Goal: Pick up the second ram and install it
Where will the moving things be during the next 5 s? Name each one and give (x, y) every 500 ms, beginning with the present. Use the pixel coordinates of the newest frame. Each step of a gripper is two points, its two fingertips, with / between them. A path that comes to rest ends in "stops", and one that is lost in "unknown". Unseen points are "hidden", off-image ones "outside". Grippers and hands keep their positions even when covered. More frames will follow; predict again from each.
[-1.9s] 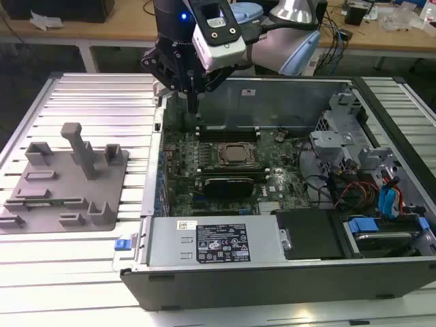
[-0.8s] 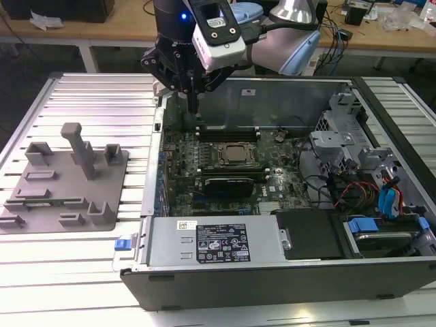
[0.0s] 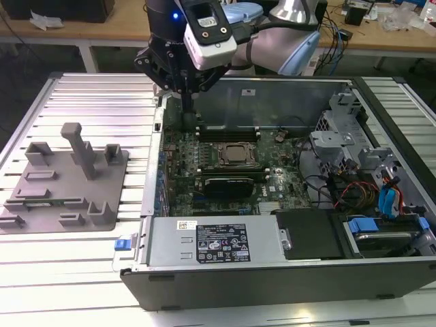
gripper: (181, 126)/(181, 126) (173, 126)/(173, 126) (161, 125)/(161, 125) (154, 125)/(154, 125) (147, 125)/(147, 125) (140, 125)/(140, 125) (130, 125)/(130, 125) (121, 126)/(121, 126) (117, 128)/(117, 128) (112, 129)/(112, 129) (109, 130)/(109, 130)

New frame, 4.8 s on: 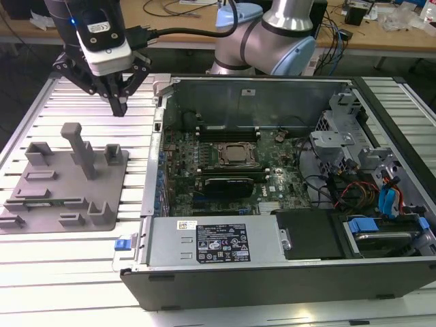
gripper: (110, 130)/(110, 130) (106, 131)/(106, 131) (103, 132)/(103, 132) (99, 133)/(99, 133) (91, 135)/(91, 135) (84, 137)/(84, 137) (78, 138)/(78, 138) (72, 140)/(72, 140) (66, 141)/(66, 141) (59, 143)/(59, 143) (54, 144)/(54, 144)

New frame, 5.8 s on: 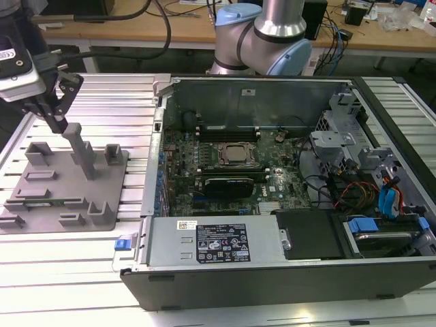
gripper: (47, 147)/(47, 147) (44, 151)/(44, 151) (42, 154)/(42, 154) (40, 158)/(40, 158) (37, 161)/(37, 161) (35, 163)/(35, 163) (33, 166)/(33, 166) (31, 169)/(31, 169) (29, 172)/(29, 172) (27, 174)/(27, 174) (25, 177)/(25, 177)

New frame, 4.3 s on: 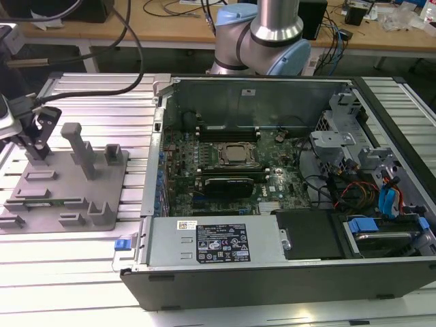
gripper: (28, 174)/(28, 174) (26, 176)/(26, 176) (24, 178)/(24, 178) (21, 181)/(21, 181) (17, 184)/(17, 184) (17, 184)/(17, 184) (17, 184)/(17, 184) (17, 184)/(17, 184) (17, 185)/(17, 185) stops

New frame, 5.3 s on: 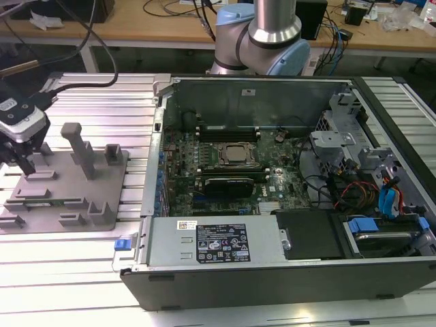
gripper: (15, 188)/(15, 188) (14, 189)/(14, 189) (14, 191)/(14, 191) (13, 193)/(13, 193) (15, 194)/(15, 194) (16, 195)/(16, 195) (18, 197)/(18, 197) (18, 198)/(18, 198) (17, 198)/(17, 198) (19, 202)/(19, 202) (20, 205)/(20, 205)

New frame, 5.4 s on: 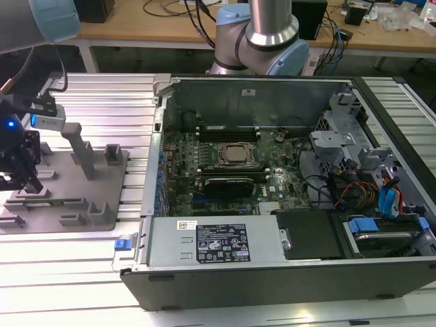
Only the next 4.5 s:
gripper: (21, 208)/(21, 208) (21, 210)/(21, 210) (18, 212)/(18, 212) (19, 214)/(19, 214) (20, 211)/(18, 216) (23, 213)/(20, 219) (24, 215)/(22, 221) (25, 215)/(22, 221) (25, 215)/(23, 220) (24, 217)/(24, 217)

